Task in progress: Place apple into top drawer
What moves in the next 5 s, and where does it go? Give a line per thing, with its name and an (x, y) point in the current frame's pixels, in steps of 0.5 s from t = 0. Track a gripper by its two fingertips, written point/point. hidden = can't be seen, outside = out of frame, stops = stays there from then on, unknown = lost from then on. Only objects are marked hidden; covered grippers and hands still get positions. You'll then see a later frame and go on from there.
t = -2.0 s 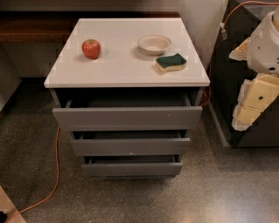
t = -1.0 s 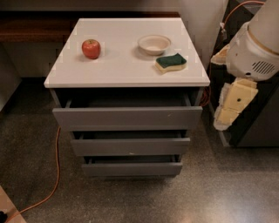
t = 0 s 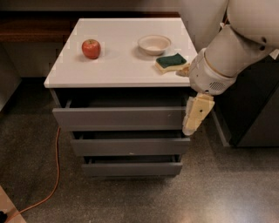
robot gripper: (177, 73)/(187, 133) (167, 79)/(175, 136) (160, 83)/(168, 139) (154, 86)/(163, 140) (149, 89)/(159, 141) (148, 90)/(161, 137) (147, 91)/(163, 133) (146, 93)/(162, 134) (145, 95)/(161, 135) (144, 98)/(160, 137) (142, 102)/(157, 137)

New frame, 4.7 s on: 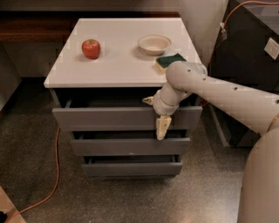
grey drawer: (128, 107) (128, 107) (128, 109) (128, 111) (128, 112) (128, 113) (127, 113) (127, 115) (127, 116) (127, 118) (127, 120)
robot gripper: (143, 100)/(160, 139) (142, 103)/(155, 137) (142, 108)/(151, 132) (145, 113)/(149, 128) (150, 115)/(153, 128) (149, 115)/(153, 130) (148, 116)/(153, 132) (147, 120)/(152, 137) (147, 122)/(152, 138) (147, 125)/(152, 142) (148, 128)/(153, 146)

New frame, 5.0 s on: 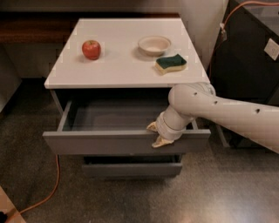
grey drawer: (127, 120) (127, 121) (126, 122) (126, 123) (126, 125) (127, 128) (126, 130) (126, 131) (126, 133) stops
robot gripper: (148, 128)/(153, 146) (148, 130)/(154, 149) (148, 133)/(154, 152) (148, 134)/(154, 152) (149, 138)/(155, 157) (150, 143)/(156, 163) (150, 146)/(157, 166) (150, 149)/(157, 169) (150, 151)/(160, 175) (143, 147)/(159, 179) (124, 125)/(145, 172)

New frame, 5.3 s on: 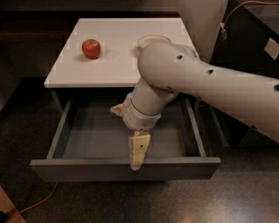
robot gripper: (111, 110)/(135, 168) (108, 102)/(130, 159) (109, 91)/(124, 146) (113, 79)/(118, 131) (116, 67)/(112, 115) (122, 56)/(106, 100) (122, 51)/(102, 92) (117, 42)/(97, 81) (112, 36)/(90, 71) (108, 33)/(86, 66) (101, 34)/(82, 63)

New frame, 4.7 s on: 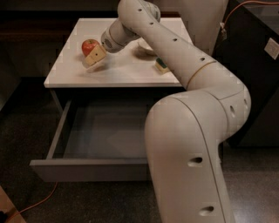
red apple: (91, 49) (91, 49) (91, 48) (91, 46) (88, 47) (87, 58) (87, 67) (87, 74) (88, 75) (92, 84) (100, 97)
robot gripper: (106, 33)/(85, 65) (98, 35)/(81, 61) (93, 37)/(80, 56) (89, 38)/(82, 51) (85, 39)/(78, 51) (83, 51)/(77, 64) (83, 60)/(78, 75) (83, 66)/(80, 83) (83, 67)/(81, 85) (88, 77)/(86, 95) (97, 89)/(94, 108)

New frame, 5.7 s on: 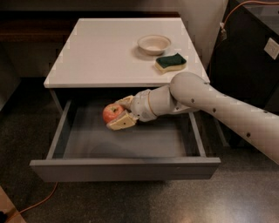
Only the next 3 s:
red apple: (114, 115) (116, 117) (121, 124) (124, 126) (126, 128) stops
robot gripper: (110, 107)/(108, 126) (113, 109)/(110, 128) (118, 116)/(117, 135) (121, 118)/(119, 137) (123, 120)/(121, 139) stops

